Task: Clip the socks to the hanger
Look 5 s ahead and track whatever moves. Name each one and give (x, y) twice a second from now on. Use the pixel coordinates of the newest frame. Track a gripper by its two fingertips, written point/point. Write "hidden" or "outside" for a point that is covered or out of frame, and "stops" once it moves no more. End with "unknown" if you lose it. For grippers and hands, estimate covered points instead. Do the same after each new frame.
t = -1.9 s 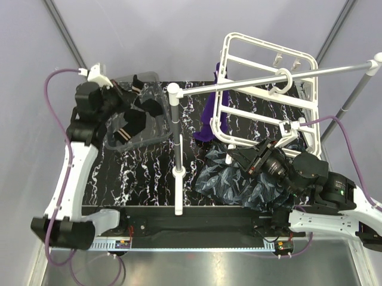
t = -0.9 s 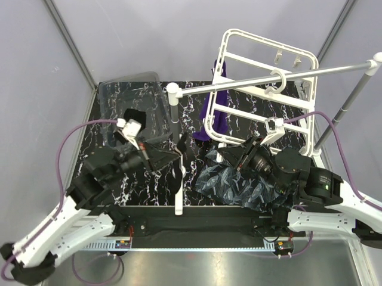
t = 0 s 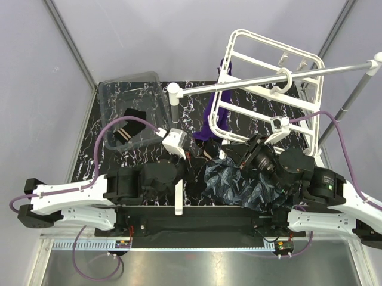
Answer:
black sock with tan stripes: (201, 170) (204, 171) (208, 173) (208, 172) (210, 161) (215, 156) (215, 161) (218, 162) (212, 160) stops
white plastic clip hanger: (267, 94) (267, 94) (267, 94) (267, 94) (273, 96) (276, 97) (271, 99) stops
left gripper: (207, 160)/(206, 163) (210, 167)/(209, 170) (212, 167)/(212, 170) (215, 164)/(214, 167) (209, 159)/(214, 169) (208, 158)/(217, 172) (228, 167)/(238, 184) (249, 167)/(255, 178) (252, 162)/(261, 177) (251, 160)/(262, 177) (253, 161)/(257, 179)
right gripper: (223, 145)/(221, 150) (221, 145)/(219, 149) (219, 144)/(218, 148) (219, 144)/(218, 148) (235, 146)/(234, 153) (249, 148)/(247, 156) (245, 151)/(241, 156) (251, 152)/(246, 159) (255, 152)/(248, 160) (253, 154)/(246, 163) (245, 160)/(239, 169)

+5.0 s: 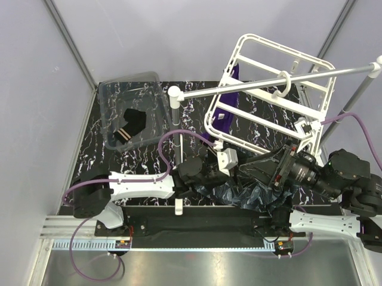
black sock with tan stripes: (214, 162) (214, 157) (208, 149) (201, 152) (199, 146) (202, 150) (202, 154) (212, 157) (215, 161) (213, 158) (211, 160)
white plastic clip hanger: (271, 98) (276, 97) (276, 98) (261, 96) (257, 91) (248, 87) (247, 89) (256, 91) stops
left gripper: (253, 161)/(257, 179) (255, 159)/(258, 173) (257, 160)/(259, 170) (244, 160)/(246, 167) (240, 160)/(243, 166) (245, 159)/(247, 165) (247, 160)/(249, 166) (232, 162)/(238, 174) (169, 153)/(165, 165) (140, 129)/(139, 142) (128, 113)/(121, 122)
right gripper: (245, 160)/(239, 169) (247, 160)/(241, 169) (248, 163)/(243, 170) (241, 161)/(238, 166) (237, 155)/(236, 160) (238, 152)/(237, 157) (241, 150)/(240, 154) (251, 151)/(249, 156) (255, 151)/(253, 157) (254, 152)/(253, 157) (252, 153)/(250, 158)

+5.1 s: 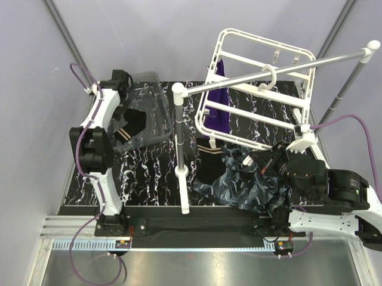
black sock with tan stripes: (210, 161) (211, 159) (209, 160) (208, 158) (207, 159) (208, 158) (205, 155) (203, 153) (203, 156) (201, 155) (200, 154)
black sock with tan stripes: (131, 126) (131, 125) (132, 124) (131, 124) (130, 127) (153, 136) (184, 167) (203, 187) (224, 195) (223, 192) (221, 192)
white plastic clip hanger: (257, 92) (256, 92) (255, 92) (252, 91) (252, 91) (252, 91) (250, 90) (247, 90) (246, 92) stops
left gripper: (127, 110)/(118, 118) (131, 125)/(120, 133) (128, 131)/(120, 134) (127, 128)/(124, 130) (137, 119)/(135, 122) (149, 138)/(148, 141) (172, 165)/(172, 168) (189, 179)/(188, 183) (216, 188)/(214, 192) (218, 184)/(217, 187) (219, 181)/(217, 184)
right gripper: (251, 153)/(249, 159) (252, 153)/(250, 159) (251, 153)/(249, 158) (247, 152)/(246, 157) (246, 152)/(244, 157) (246, 152)/(244, 157) (244, 151)/(242, 156) (241, 151)/(239, 157) stops

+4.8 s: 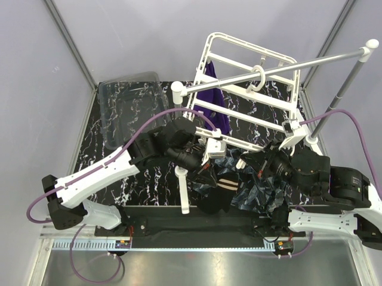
black sock with tan stripes: (220, 194) (224, 188) (223, 179) (223, 175) (223, 176) (215, 175) (215, 176) (214, 178) (216, 179) (218, 179) (223, 175)
left gripper: (217, 184)/(215, 187) (221, 177)/(219, 180) (222, 169)/(220, 172) (221, 162)/(220, 165) (218, 163)/(217, 166) (212, 164)/(210, 167) (211, 166)/(210, 169) (210, 168)/(208, 171) (212, 169)/(210, 172) (214, 168)/(213, 171) (219, 163)/(218, 166)

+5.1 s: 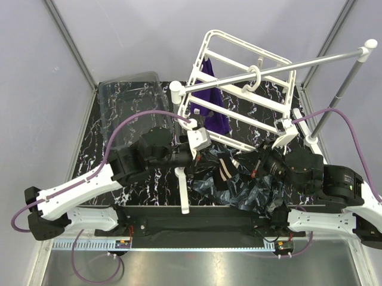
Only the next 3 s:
black sock with tan stripes: (197, 154) (197, 153) (198, 154) (204, 161) (205, 158) (204, 161) (206, 161)
black sock with tan stripes: (224, 173) (226, 176) (227, 176) (241, 178) (236, 177) (240, 177) (240, 176)
white plastic clip hanger: (238, 92) (238, 93) (242, 92) (253, 94) (250, 96) stops
left gripper: (220, 162)/(219, 165) (223, 165)/(222, 168) (223, 161)/(223, 169) (210, 154)/(216, 175) (179, 154)/(186, 174) (149, 155)/(145, 172) (149, 152)/(142, 172)
right gripper: (235, 154)/(234, 159) (238, 154)/(236, 159) (235, 155)/(229, 161) (245, 159)/(234, 166) (244, 160)/(231, 174) (262, 129)/(248, 144) (282, 134)/(287, 159)

